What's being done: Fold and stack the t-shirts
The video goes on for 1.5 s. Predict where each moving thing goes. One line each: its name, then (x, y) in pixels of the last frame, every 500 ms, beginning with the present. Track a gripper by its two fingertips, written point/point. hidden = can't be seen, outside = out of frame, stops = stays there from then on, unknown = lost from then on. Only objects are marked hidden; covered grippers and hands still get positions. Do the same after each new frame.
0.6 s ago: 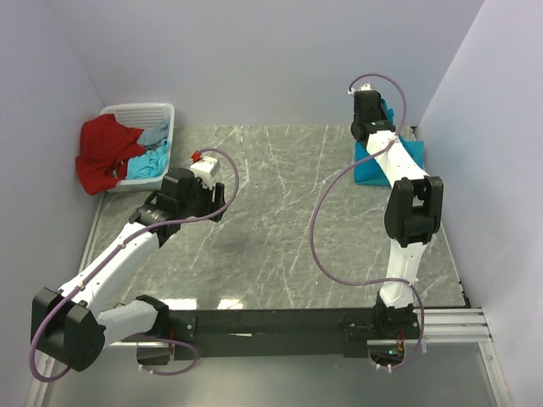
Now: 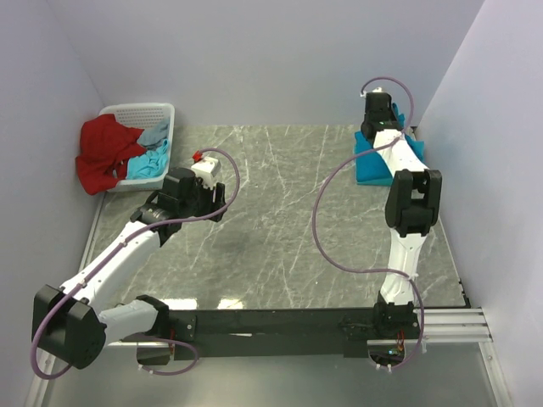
robot's left gripper: (210, 202)/(227, 207) (210, 202)/(227, 208) (206, 200)/(226, 207) (177, 184)/(205, 186)
robot's right gripper: (403, 132)/(403, 132) (404, 151)/(417, 143) (384, 139)/(405, 131) (343, 169)/(366, 158)

